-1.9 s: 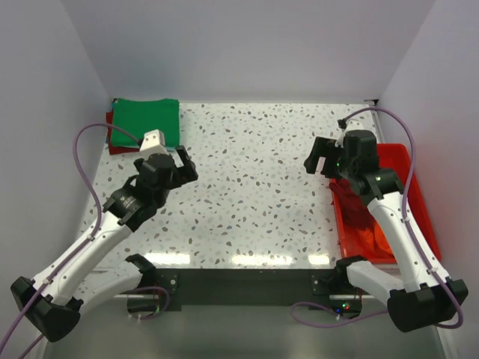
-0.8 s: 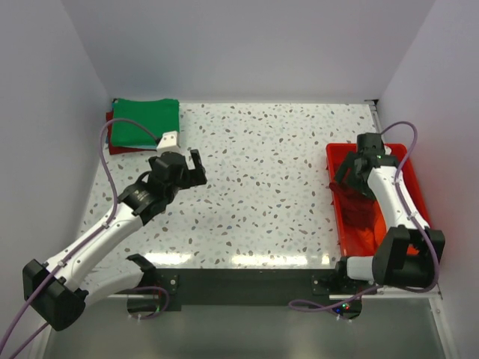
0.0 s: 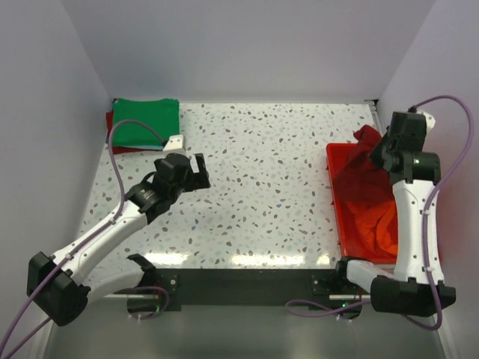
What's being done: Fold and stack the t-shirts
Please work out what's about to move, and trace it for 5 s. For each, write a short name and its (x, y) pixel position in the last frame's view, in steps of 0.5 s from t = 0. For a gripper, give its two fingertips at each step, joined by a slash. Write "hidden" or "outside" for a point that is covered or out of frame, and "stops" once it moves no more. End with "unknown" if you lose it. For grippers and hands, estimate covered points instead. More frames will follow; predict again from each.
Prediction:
dark red t-shirt: (364, 172) (386, 109) (303, 162) (260, 193) (262, 194) (262, 194) (262, 194) (256, 188) (226, 150) (212, 143) (231, 155)
robot's left gripper: (181, 177)/(207, 173) (187, 173)/(213, 171) (176, 172)/(202, 167) (176, 188)/(201, 184) (201, 197)/(224, 193) (215, 180)/(235, 175) (222, 177)/(238, 173) (227, 171)/(227, 171) (188, 105)/(188, 105) (131, 87)/(131, 87) (148, 86)/(148, 86)
robot's right gripper: (378, 155)/(379, 157) (400, 97)/(403, 98) (287, 111)/(289, 111) (278, 179)/(300, 183) (286, 217)/(305, 220) (292, 228)/(308, 231) (294, 232)/(309, 235) (302, 232)/(302, 232) (298, 138)/(298, 138) (335, 103)/(335, 103) (360, 116)/(360, 116)

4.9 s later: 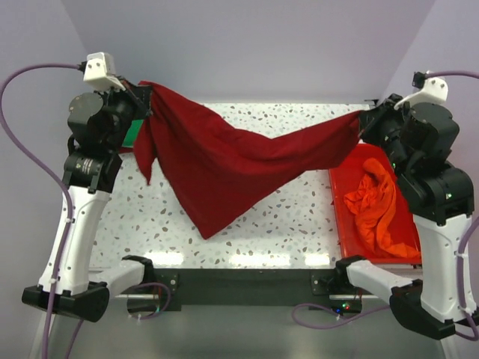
dark red t-shirt: (228, 156) (248, 150) (249, 137) (244, 166) (251, 179) (250, 178) (250, 178) (250, 178) (250, 178) (244, 171) (235, 173)
robot's left gripper: (147, 86)/(147, 86) (194, 82)/(194, 82) (181, 78)/(181, 78) (176, 68)/(176, 68) (215, 117)/(237, 122) (199, 198)/(215, 198) (204, 230)/(216, 230) (205, 235)/(215, 235) (217, 233)/(218, 233) (160, 178)/(160, 178) (152, 190)/(153, 189)
robot's right gripper: (361, 112)/(361, 112) (349, 135)/(349, 135) (357, 143)/(357, 143) (364, 140)/(364, 140) (333, 177)/(333, 177) (322, 182)/(322, 182) (317, 185)/(317, 185) (317, 187)/(317, 187) (317, 187)/(317, 187) (318, 179)/(318, 179) (318, 213)/(318, 213)

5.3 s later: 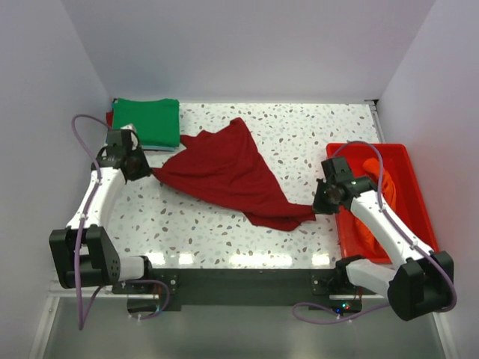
dark red t-shirt: (229, 175) (223, 176) (222, 179) (222, 180) (222, 180) (222, 180) (222, 179) (223, 167) (225, 130) (228, 112) (230, 158)
robot's left gripper: (149, 173)/(149, 173) (135, 163)/(135, 163) (141, 164)/(141, 164) (143, 165)/(143, 165) (143, 166)/(143, 166) (143, 167)/(144, 167) (145, 168)/(145, 168) (148, 161)/(149, 161) (130, 52)/(130, 51) (48, 30)/(48, 30) (87, 45)/(87, 45)
robot's right gripper: (313, 211)/(313, 211) (308, 219)/(308, 219) (302, 223)/(313, 227) (298, 238)/(307, 240) (298, 238)/(304, 239) (296, 240)/(301, 240) (296, 241)/(296, 241) (297, 174)/(297, 174) (306, 76)/(306, 76) (427, 26)/(427, 26) (379, 13)/(379, 13)

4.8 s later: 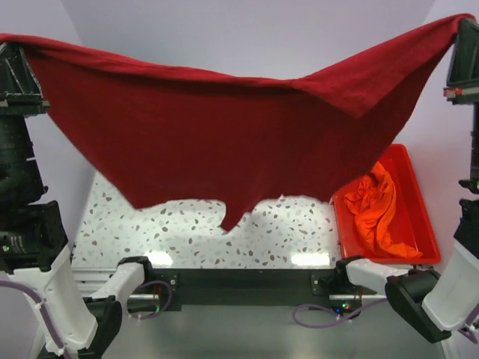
dark red t-shirt: (231, 131) (228, 190) (235, 104) (250, 137) (253, 191) (225, 200) (223, 200) (223, 200) (223, 196) (228, 183) (230, 178)
robot's left gripper: (7, 33)/(7, 32) (141, 95)/(141, 95) (130, 86)/(130, 85) (34, 84)/(34, 84) (128, 109)/(128, 109) (144, 145)/(164, 136) (145, 184)/(166, 172) (150, 203)/(170, 190) (154, 188)/(172, 177) (157, 171)/(175, 162) (161, 165)/(181, 158)
robot's right gripper: (458, 12)/(458, 12) (320, 48)/(320, 48) (357, 37)/(357, 37) outside (362, 26)/(362, 26) (290, 109)/(314, 113) (265, 154)/(287, 155) (258, 177)/(279, 179) (261, 177)/(281, 181) (264, 158)/(284, 163) (267, 151)/(286, 156)

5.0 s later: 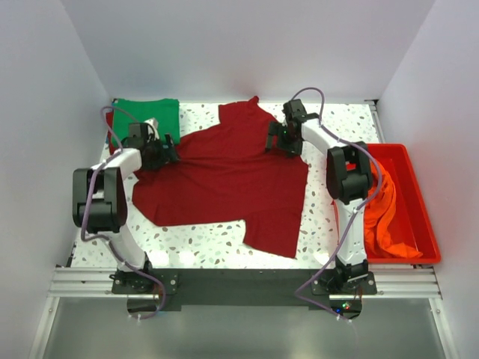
robot's left gripper: (160, 165)/(180, 158) (140, 179)/(158, 171) (151, 204)/(161, 201) (153, 210)/(161, 208) (156, 209)/(159, 208) (153, 209)/(158, 207) (155, 206)/(156, 206) (154, 204)/(154, 204) (152, 200)/(152, 200) (151, 195)/(151, 195) (148, 194)/(148, 194)
robot's right gripper: (267, 151)/(286, 156) (267, 146)/(287, 151) (269, 152)/(290, 157) (273, 162)/(294, 167) (274, 169)/(295, 174) (280, 194)/(301, 198) (279, 196)/(301, 200) (282, 225)/(303, 227) (292, 246)/(305, 247) (288, 248)/(297, 249) (292, 252)/(294, 252)

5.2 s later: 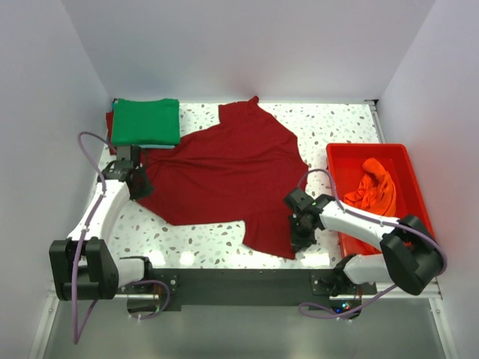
robot's left gripper: (147, 195)/(147, 195) (144, 202)/(144, 202) (142, 219)/(142, 219) (147, 216)/(147, 216) (147, 201)/(147, 201) (143, 196)/(143, 196) (132, 198)/(132, 198) (134, 196)/(134, 196) (128, 198)/(138, 190) (135, 177)/(157, 165) (160, 204)/(181, 192)
robot's right gripper: (294, 252)/(294, 252) (302, 261)/(302, 261) (309, 266)/(309, 266) (298, 245)/(298, 245) (282, 206)/(282, 206) (281, 175)/(281, 175) (284, 156)/(284, 156) (292, 153)/(292, 153) (289, 154)/(289, 154) (274, 139)/(285, 142) (262, 185)/(272, 186)

